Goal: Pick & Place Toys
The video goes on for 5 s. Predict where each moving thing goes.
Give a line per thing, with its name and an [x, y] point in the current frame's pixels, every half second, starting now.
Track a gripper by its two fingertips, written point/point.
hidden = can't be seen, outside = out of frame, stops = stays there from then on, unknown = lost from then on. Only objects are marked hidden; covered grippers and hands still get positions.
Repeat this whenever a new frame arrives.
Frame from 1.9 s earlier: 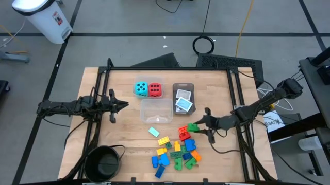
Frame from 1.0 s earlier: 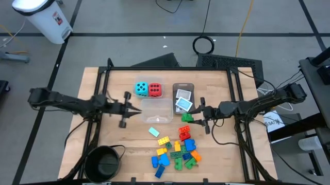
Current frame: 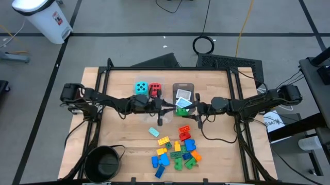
green toy block: [182, 112] [182, 112] [182, 112] [177, 111] [172, 111] [163, 112] [150, 114] [156, 115] [156, 115] [159, 110] [159, 109]
clear plastic container: [157, 110] [157, 110] [157, 110] [157, 110] [157, 110] [156, 111] [150, 115] [148, 116] [148, 116] [151, 111] [152, 110]
robot's left gripper: [176, 107]/[176, 109] [177, 105]/[178, 116] [178, 109]/[177, 121] [178, 106]/[178, 118] [178, 109]/[178, 116] [162, 109]/[162, 116] [152, 107]/[154, 116] [155, 109]/[156, 119] [148, 126]/[148, 135] [156, 120]/[157, 127] [159, 117]/[160, 126]
robot's right gripper: [182, 115]/[182, 109] [182, 115]/[182, 110] [182, 115]/[182, 109] [178, 117]/[178, 111] [177, 117]/[177, 111] [182, 119]/[182, 110] [184, 121]/[182, 112] stops

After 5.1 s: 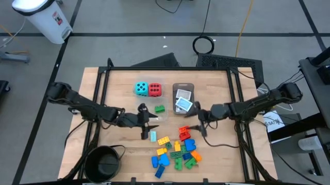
flat orange brick: [184, 129] [185, 129] [186, 129] [186, 129] [186, 129] [185, 128] [183, 125] [182, 125] [179, 124] [168, 118] [157, 114]
robot's left gripper: [158, 117]/[159, 125] [159, 115]/[160, 123] [159, 114]/[161, 122] [159, 114]/[161, 122] [159, 114]/[161, 122] [160, 114]/[161, 122] [167, 114]/[168, 122] [177, 118]/[178, 130] [179, 118]/[180, 128] [177, 117]/[178, 121] [153, 112]/[154, 115]
robot's right gripper: [185, 128]/[184, 118] [191, 138]/[189, 129] [187, 130]/[186, 121] [192, 133]/[192, 124] [188, 133]/[187, 126] [187, 129]/[187, 127] [184, 125]/[183, 122] [183, 126]/[182, 124] [182, 126]/[182, 123] [183, 128]/[183, 121] [193, 131]/[192, 123]

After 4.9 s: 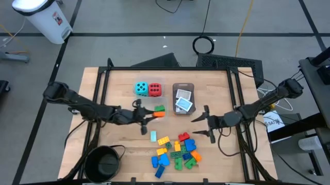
flat orange brick: [159, 114] [150, 113] [145, 117] stops
robot's left gripper: [157, 113]/[158, 117] [148, 108]/[151, 113] [148, 105]/[152, 115] [148, 105]/[153, 115] [148, 105]/[153, 115] [148, 105]/[153, 115] [154, 111]/[155, 122] [172, 126]/[172, 139] [185, 132]/[183, 142] [185, 134]/[184, 140] [185, 138]/[184, 144]
robot's right gripper: [193, 132]/[191, 123] [192, 130]/[191, 121] [191, 138]/[188, 129] [182, 142]/[180, 134] [182, 137]/[181, 131] [182, 134]/[182, 133] [181, 132]/[180, 130] [182, 134]/[182, 133] [183, 138]/[183, 137] stops

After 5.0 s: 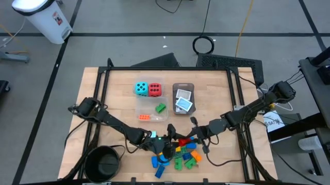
red toy block: [184, 141] [182, 135] [180, 130] [178, 125] [178, 125] [178, 127] [186, 129] [188, 129] [189, 125] [189, 125] [173, 127]
robot's right gripper: [184, 140]/[183, 138] [184, 141]/[184, 139] [184, 138]/[184, 137] [183, 135]/[183, 133] [179, 130]/[180, 121] [181, 132]/[181, 125] [188, 131]/[189, 126] [189, 133]/[192, 124] [190, 130]/[191, 123] [190, 129]/[190, 124] [190, 130]/[190, 127]

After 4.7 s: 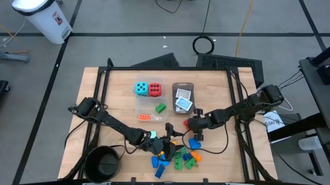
red toy block: [188, 124] [162, 129] [136, 134] [115, 137] stops
large blue toy block: [194, 144] [195, 144] [195, 144] [195, 142] [196, 134] [196, 128] [195, 128] [193, 129] [189, 128] [187, 123] [182, 119]
robot's left gripper: [185, 134]/[184, 145] [185, 134]/[185, 144] [178, 130]/[179, 141] [178, 126]/[179, 138] [177, 125]/[179, 136] [177, 125]/[179, 137] [177, 126]/[179, 138] [178, 126]/[180, 137] [181, 121]/[185, 130] [184, 117]/[188, 125] [186, 123]/[187, 127]
robot's right gripper: [190, 129]/[190, 124] [190, 130]/[190, 130] [191, 133]/[191, 131] [195, 147]/[193, 138] [195, 130]/[195, 122] [196, 132]/[197, 122] [195, 134]/[195, 124] [194, 134]/[194, 125] [189, 132]/[188, 122] [186, 127]/[187, 118] [186, 127]/[187, 116]

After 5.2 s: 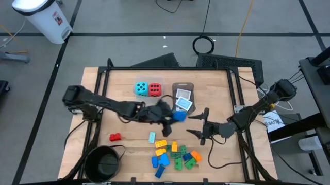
large blue toy block: [179, 116] [155, 108] [152, 109] [153, 114] stops
black bucket: [102, 164] [102, 164] [102, 164] [102, 164] [102, 164] [102, 163] [104, 162] [107, 161] [114, 159] [116, 160] [114, 163]
robot's left gripper: [177, 115]/[179, 120] [154, 110]/[156, 113] [149, 106]/[155, 112] [136, 113]/[142, 121] [116, 134]/[121, 141] [115, 132]/[118, 140] [115, 129]/[118, 137] [125, 129]/[128, 137] [130, 134]/[132, 142] [133, 130]/[135, 138] [122, 134]/[125, 141]

